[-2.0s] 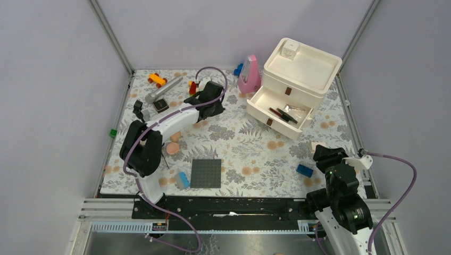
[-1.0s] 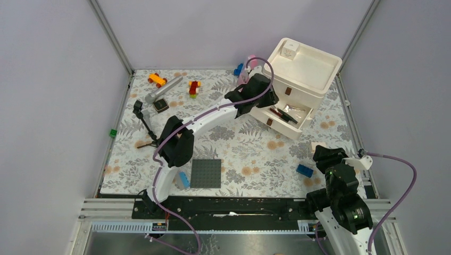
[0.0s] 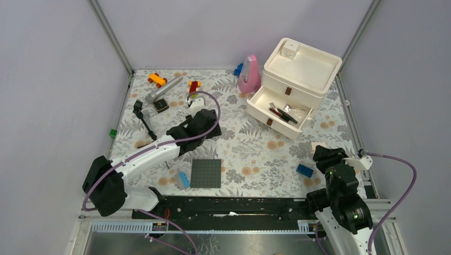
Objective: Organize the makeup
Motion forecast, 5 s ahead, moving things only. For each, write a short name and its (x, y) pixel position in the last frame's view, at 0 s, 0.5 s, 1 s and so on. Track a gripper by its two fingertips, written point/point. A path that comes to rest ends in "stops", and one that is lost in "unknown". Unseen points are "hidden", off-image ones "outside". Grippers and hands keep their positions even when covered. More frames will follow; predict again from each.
cream upper drawer with brown tab: (293, 86) (293, 86) (293, 86) (293, 86) (293, 86) (293, 86) (293, 86) (293, 86) (293, 86) (289, 89) (280, 96)
robot's left gripper: (204, 129)/(218, 127) (201, 133)/(218, 129) (185, 145)/(202, 139) (180, 150)/(196, 143) (178, 152)/(195, 145) (181, 151)/(198, 144) (182, 150)/(199, 143) (183, 150)/(199, 143) (177, 151)/(195, 144) (173, 153)/(192, 145) (171, 154)/(191, 145)
robot's right gripper: (318, 145)/(323, 151) (318, 145)/(323, 150) (302, 134)/(309, 139) (287, 106)/(295, 111) (286, 90)/(295, 95) (284, 87)/(293, 92) (283, 87)/(291, 92) (288, 90)/(288, 90) (288, 91)/(288, 91) (282, 94)/(282, 94) (269, 104)/(269, 104)

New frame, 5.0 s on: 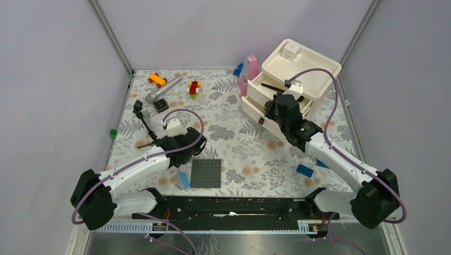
robot's left gripper: (171, 154)/(191, 145) (171, 154)/(190, 145) (164, 155)/(182, 145) (165, 153)/(182, 144) (172, 151)/(180, 147) (181, 148)/(181, 148) (226, 124)/(227, 124) (259, 93)/(260, 93) (264, 91)/(274, 93) (226, 96)/(241, 95) (175, 126)/(190, 120)
robot's right gripper: (268, 104)/(268, 104) (259, 109)/(259, 109) (255, 108)/(259, 109) (257, 108)/(262, 108) (259, 107)/(264, 107) (260, 109)/(266, 109) (279, 110)/(286, 111) (301, 125)/(308, 126) stops

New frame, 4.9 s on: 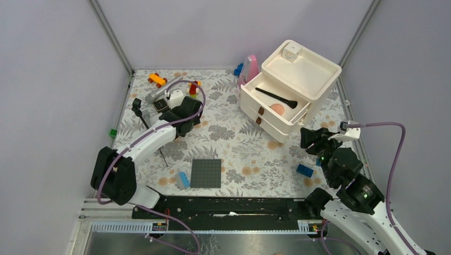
round peach powder puff: (277, 109) (277, 109) (277, 109) (277, 109) (277, 109) (277, 109) (277, 109) (280, 110) (280, 110) hidden (287, 103)
tan teardrop makeup sponge: (175, 136) (175, 136) (175, 136) hidden hidden hidden hidden (266, 99) (263, 97) (263, 97) hidden
robot's left gripper: (175, 125)/(191, 119) (172, 133)/(187, 127) (171, 136)/(185, 128) (174, 141)/(181, 137) (204, 123)/(209, 121) (255, 86)/(259, 86) (268, 93)/(278, 94) (253, 92)/(269, 95) (201, 105)/(221, 105) (192, 111)/(212, 110) (190, 111)/(210, 109)
robot's right gripper: (301, 127)/(310, 129) (301, 127)/(310, 129) (301, 127)/(310, 129) (300, 127)/(309, 129) (299, 127)/(308, 129) (300, 129)/(308, 131) (300, 130)/(309, 132) (286, 130)/(296, 132) (265, 127)/(268, 127) (266, 113)/(266, 113) (271, 104)/(271, 104)

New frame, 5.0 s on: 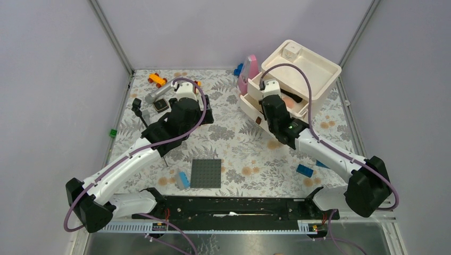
cream drawer organizer: (292, 90) (292, 90) (295, 88) (302, 81) (306, 76) (308, 74) (309, 73) stops
cream upper drawer with brown tab: (280, 97) (289, 89) (292, 87) (300, 81) (304, 77) (306, 74) (306, 74) stops
beige concealer tube: hidden (270, 109) (273, 107) (274, 104) (261, 106) (256, 106) (256, 106) hidden hidden hidden hidden
robot's left gripper: (190, 111)/(210, 109) (190, 111)/(210, 109) (191, 113)/(211, 111) (198, 120)/(217, 118) (200, 122)/(218, 121) (202, 124)/(220, 123) (202, 125)/(219, 124) (198, 123)/(216, 121) stops
robot's right gripper: (272, 104)/(272, 104) (287, 93)/(287, 93) (290, 91)/(290, 91) (299, 86)/(299, 86) (304, 81)/(304, 81) (303, 81)/(303, 81) (275, 80)/(275, 80) (260, 117)/(261, 116) (262, 116)/(268, 110) (258, 117)/(267, 107) (264, 113)/(272, 104)

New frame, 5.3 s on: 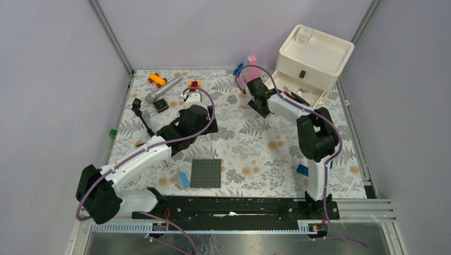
beige concealer tube: hidden hidden (258, 106) hidden hidden hidden hidden (256, 105) (255, 106) (253, 108) (244, 120)
red lip gloss with black cap: hidden hidden (266, 108) (266, 108) (266, 108) (266, 108) (266, 108) (266, 108) (265, 109) (263, 111) (254, 122)
robot's right gripper: (269, 112)/(277, 104) (279, 106)/(287, 98) (283, 111)/(293, 101) (277, 112)/(287, 102) (262, 110)/(271, 100) (256, 111)/(265, 101) (261, 109)/(264, 105) (271, 103)/(271, 103) (269, 103)/(269, 103) (264, 107)/(264, 107) (254, 120)/(254, 120)

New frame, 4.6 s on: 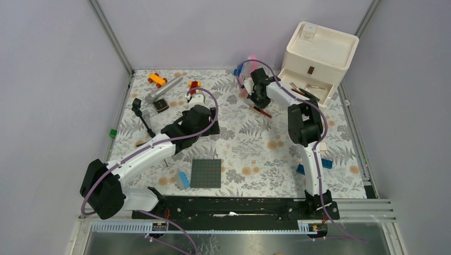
beige concealer tube: (253, 108) (239, 127) (224, 147) (219, 157) stops
red lip gloss with black cap: (262, 112) (250, 128) (236, 149) (232, 159) (232, 158) (232, 159) (232, 160) hidden hidden hidden hidden
robot's left gripper: (200, 126)/(217, 125) (202, 129)/(219, 127) (199, 128)/(216, 126) (182, 115)/(201, 113) (171, 120)/(191, 118) (170, 120)/(190, 117) (169, 120)/(189, 117) (168, 120)/(188, 118) (167, 120)/(187, 117) (167, 119)/(187, 117) (179, 120)/(198, 122)
robot's right gripper: (262, 109)/(262, 109) (250, 126)/(250, 126) (248, 133)/(255, 126) (237, 147)/(243, 141) (235, 154)/(241, 147) (233, 159)/(239, 152) (232, 164)/(238, 156) (237, 164)/(240, 160) (245, 151)/(245, 151) (277, 94)/(277, 94) (298, 86)/(298, 86)

